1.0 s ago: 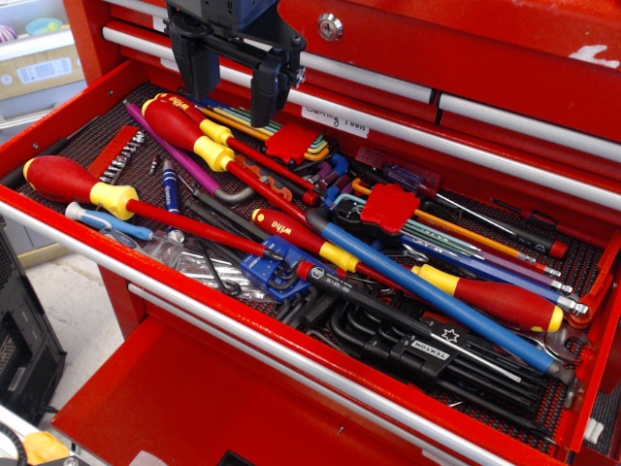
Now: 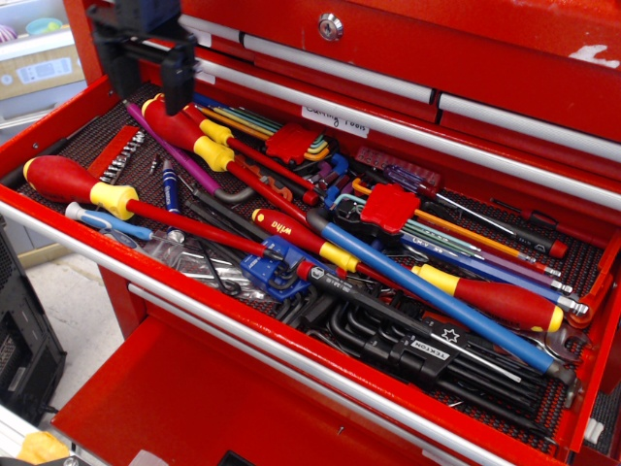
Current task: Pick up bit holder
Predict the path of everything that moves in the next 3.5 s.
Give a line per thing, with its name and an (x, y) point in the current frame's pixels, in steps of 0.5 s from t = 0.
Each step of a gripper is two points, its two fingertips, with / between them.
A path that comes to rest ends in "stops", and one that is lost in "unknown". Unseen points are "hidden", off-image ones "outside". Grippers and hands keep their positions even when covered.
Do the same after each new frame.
red bit holder with metal bits: (115, 155) (115, 155) (115, 155) (115, 155) (115, 154) (108, 151) (98, 136) (92, 104)
black robot gripper: (124, 95)/(175, 115) (100, 117)/(143, 140) (85, 141)/(126, 163) (90, 150)/(126, 171) (95, 155)/(125, 172) (91, 150)/(119, 166) (85, 135)/(114, 152) (79, 104)/(110, 122)

